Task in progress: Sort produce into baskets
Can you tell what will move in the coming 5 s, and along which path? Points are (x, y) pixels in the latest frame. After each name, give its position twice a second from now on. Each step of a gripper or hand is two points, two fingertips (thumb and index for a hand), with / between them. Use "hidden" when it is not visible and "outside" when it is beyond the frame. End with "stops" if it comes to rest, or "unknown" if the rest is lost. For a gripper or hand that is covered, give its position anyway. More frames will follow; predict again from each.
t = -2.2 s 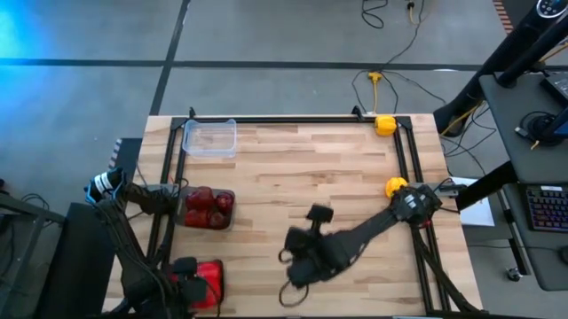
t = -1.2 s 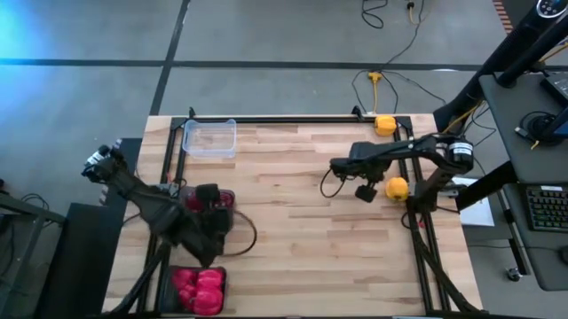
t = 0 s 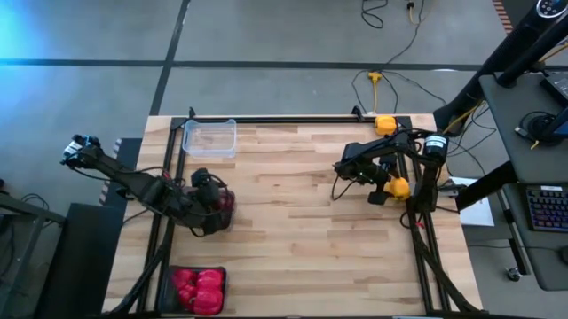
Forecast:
yellow bell pepper: (397, 188) (357, 173) (310, 164) (272, 158) (270, 158) (269, 158) (269, 159) (269, 159) (268, 162) (253, 157) (231, 146)
robot's left gripper: (228, 188)/(233, 209) (213, 175)/(220, 196) (179, 149)/(189, 163) (184, 152)/(194, 163) (206, 155)/(216, 170) (243, 151)/(255, 162) (259, 153)/(272, 160) (260, 151)/(274, 155) (265, 153)/(278, 158) (265, 149)/(270, 152) (219, 125)/(225, 128)
robot's right gripper: (392, 196)/(396, 179) (352, 179)/(359, 166) (287, 160)/(296, 151) (267, 162)/(275, 151) (273, 168)/(283, 151) (304, 167)/(319, 146) (341, 174)/(358, 155) (355, 180)/(374, 164) (346, 181)/(364, 166) (344, 180)/(362, 166) (335, 177)/(353, 163)

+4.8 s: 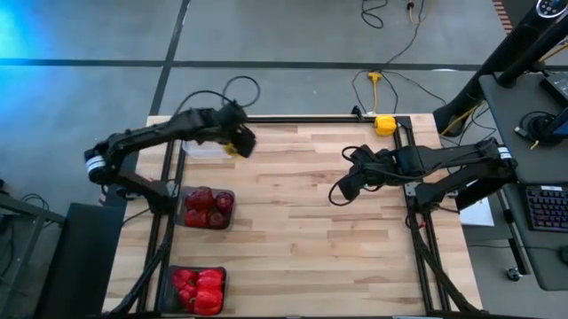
yellow bell pepper: (234, 147) (226, 144) (219, 140) (214, 138) (214, 138) (214, 138) hidden (214, 136) stops
yellow bell pepper: (385, 125) hidden hidden hidden hidden (385, 125) (383, 126) (366, 132) (314, 151) (263, 170) (265, 170)
human hand: outside outside outside outside outside (413, 294)/(427, 270) (409, 296)/(421, 274) (407, 314)/(416, 292) outside outside outside
robot's left gripper: (240, 135)/(245, 139) (217, 130)/(222, 133) (226, 126)/(235, 129) (218, 117)/(227, 120) (216, 122)/(225, 125) (227, 132)/(234, 135) (233, 141)/(239, 146) (207, 143)/(214, 147) (205, 149)/(211, 153) (210, 152)/(217, 156) (226, 146)/(237, 158)
robot's right gripper: (341, 180)/(360, 166) (332, 175)/(350, 160) (329, 159)/(347, 144) (348, 126)/(369, 118) (378, 133)/(383, 113) (388, 127)/(386, 108) (386, 137)/(386, 118) (359, 142)/(363, 127) (266, 156)/(272, 141) (255, 176)/(260, 160) (259, 177)/(266, 159)

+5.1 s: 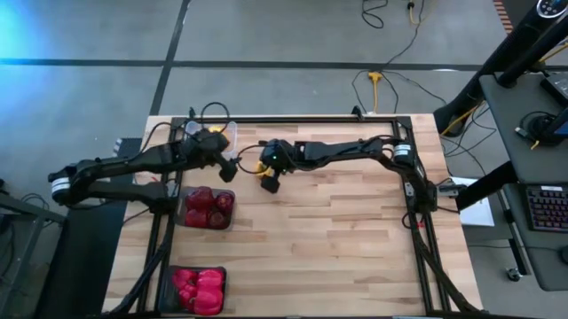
yellow bell pepper: (214, 136) (214, 136) (214, 136) (215, 137) (218, 138) (221, 138) (221, 140) (220, 143) stops
yellow bell pepper: (265, 170) (265, 172) (267, 171) (256, 164) (232, 152) (207, 141) (204, 140) stops
robot's left gripper: (230, 144)/(240, 158) (257, 162)/(256, 181) (268, 161)/(266, 180) (269, 161)/(271, 177) (243, 134)/(248, 146) (218, 126)/(228, 138) (215, 128)/(226, 141) (211, 137)/(224, 148) (225, 138)/(236, 151) (231, 139)/(239, 154) (232, 148)/(236, 168)
robot's right gripper: (260, 177)/(267, 160) (282, 174)/(294, 155) (288, 178)/(306, 161) (289, 179)/(306, 162) (290, 168)/(307, 151) (290, 162)/(307, 146) (289, 166)/(305, 149) (292, 167)/(307, 149) (285, 186)/(294, 164) (290, 191)/(297, 169) (322, 196)/(324, 172)

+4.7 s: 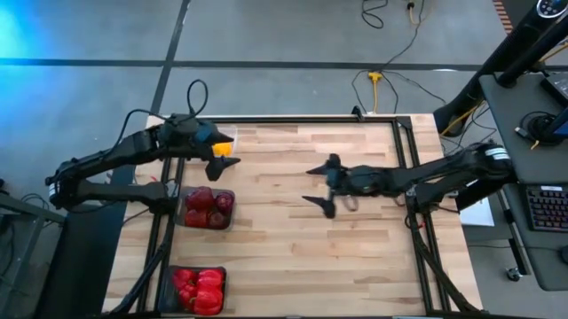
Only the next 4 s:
robot's left gripper: (234, 141)/(240, 159) (226, 158)/(227, 179) (227, 175)/(224, 197) (223, 182)/(219, 204) (226, 179)/(224, 201) stops
robot's right gripper: (300, 193)/(305, 170) (334, 202)/(331, 178) (354, 199)/(352, 174) (352, 207)/(349, 185) (352, 210)/(349, 188) (357, 207)/(353, 185) stops

